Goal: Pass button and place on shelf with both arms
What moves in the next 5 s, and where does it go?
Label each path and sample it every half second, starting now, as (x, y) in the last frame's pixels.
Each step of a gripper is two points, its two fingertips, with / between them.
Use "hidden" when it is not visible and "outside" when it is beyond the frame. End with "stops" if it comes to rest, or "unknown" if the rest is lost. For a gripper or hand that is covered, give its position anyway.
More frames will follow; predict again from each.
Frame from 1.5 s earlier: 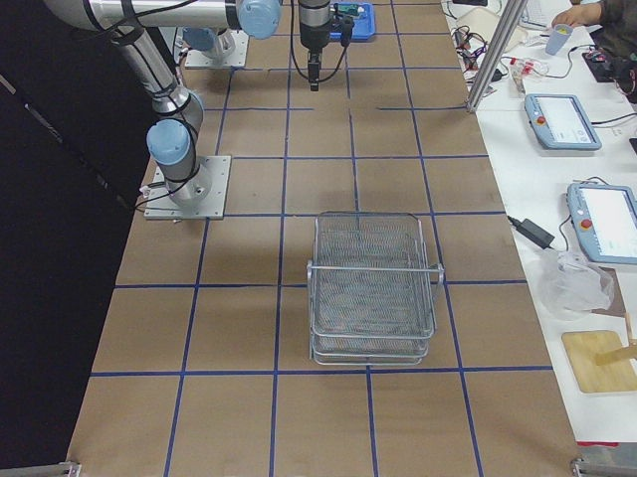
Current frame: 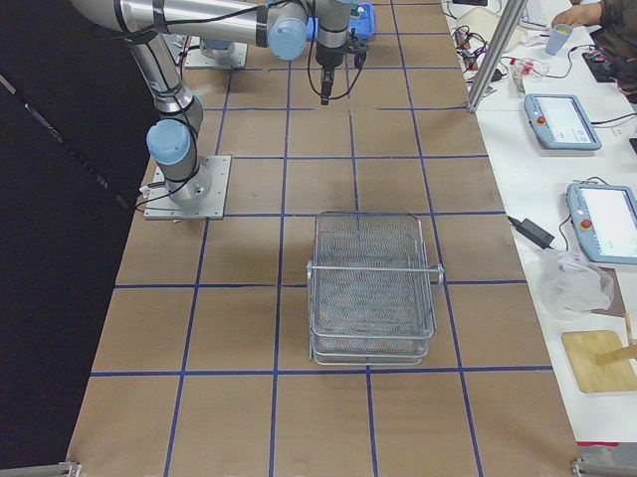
robot's left gripper: outside/(348, 10) (342, 10)/(338, 21) (335, 22)/(332, 32) (336, 24)/(333, 33) (336, 25)/(333, 32) (338, 24)/(336, 28) (349, 25)/(344, 29) (361, 39)/(354, 42) (356, 55)/(347, 56) stops
robot's right gripper: (327, 83)/(324, 103) (329, 76)/(327, 96) (330, 70)/(328, 91) (328, 69)/(326, 90) (329, 71)/(327, 92) (329, 71)/(327, 92) (334, 71)/(328, 93) (348, 54)/(330, 77) (364, 45)/(338, 62) (371, 55)/(341, 64) (373, 52)/(343, 59)

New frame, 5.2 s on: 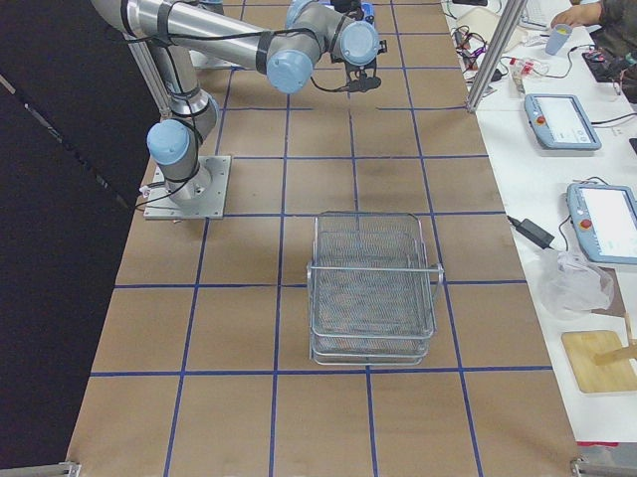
robot's right gripper: (374, 51)/(344, 57) (380, 49)/(350, 56) (379, 53)/(348, 59) (376, 54)/(346, 59) (373, 54)/(342, 57) (370, 53)/(340, 56) (369, 51)/(339, 55) (366, 50)/(338, 54) stops

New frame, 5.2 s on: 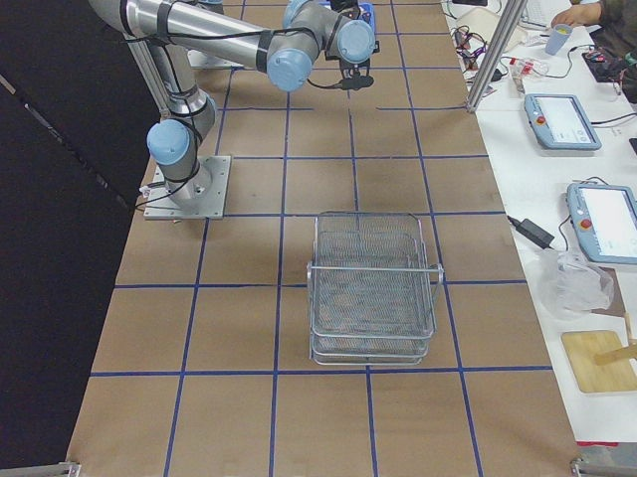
red and blue push button: hidden hidden hidden hidden (348, 92) (347, 124) (350, 163) (358, 192) (367, 221) (368, 227) (367, 228)
robot's left gripper: (357, 57)/(346, 59) (356, 56)/(346, 59) (357, 56)/(346, 58) (366, 48)/(338, 54) (368, 41)/(340, 49) (366, 28)/(346, 38) outside/(342, 9) outside outside/(327, 1) outside outside
robot's right gripper: (363, 51)/(339, 55) (359, 51)/(343, 53) (356, 49)/(344, 51) (356, 50)/(345, 52) (357, 70)/(346, 74) (354, 107)/(345, 114) (356, 165)/(352, 174) (372, 204)/(371, 214) (372, 217)/(371, 228) (372, 222)/(371, 233) (372, 215)/(370, 238)

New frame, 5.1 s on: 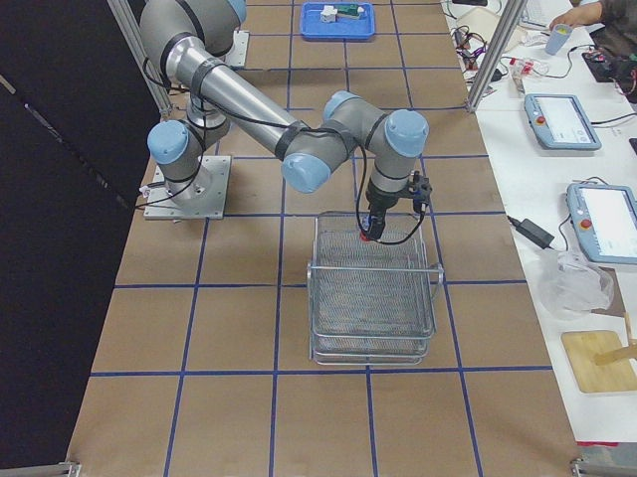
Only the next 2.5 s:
robot's right gripper: (372, 213)/(370, 239) (365, 169)/(364, 196) (349, 90)/(350, 111) (325, 68)/(324, 89) (323, 69)/(321, 90) (321, 74)/(319, 94)

